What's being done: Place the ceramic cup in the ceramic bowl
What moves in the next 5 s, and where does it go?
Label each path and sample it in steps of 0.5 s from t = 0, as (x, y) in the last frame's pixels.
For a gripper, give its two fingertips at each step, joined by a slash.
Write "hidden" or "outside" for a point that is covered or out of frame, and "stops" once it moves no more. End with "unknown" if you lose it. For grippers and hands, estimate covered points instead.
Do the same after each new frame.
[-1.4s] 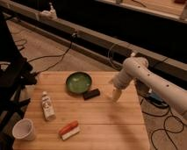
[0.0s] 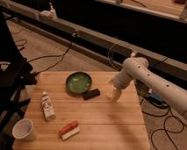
robot's right gripper: (112, 101)/(110, 84) (112, 101)/(110, 84) (111, 100)/(107, 83) (98, 101)/(90, 83) (78, 110)/(63, 93) (76, 113)/(60, 96) (71, 118)/(51, 105) (56, 125)/(32, 117) (44, 133)/(17, 128) (45, 137)/(20, 131) (38, 140)/(26, 136)

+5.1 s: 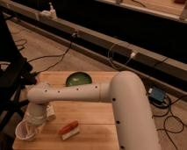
translucent white cup: (26, 131) (26, 122) (33, 100) (48, 85) (54, 81) (65, 75) (75, 73) (78, 75) (81, 76) (83, 78) (83, 80)
robot's right gripper: (37, 140)/(28, 137) (32, 125)/(31, 124) (41, 104)/(40, 103) (58, 89)/(57, 88) (58, 89)/(57, 88) (73, 80)/(72, 79) (80, 77)/(79, 76) (81, 78)/(80, 77) (86, 83)/(84, 80) (89, 88)/(83, 76) (90, 89)/(83, 74)

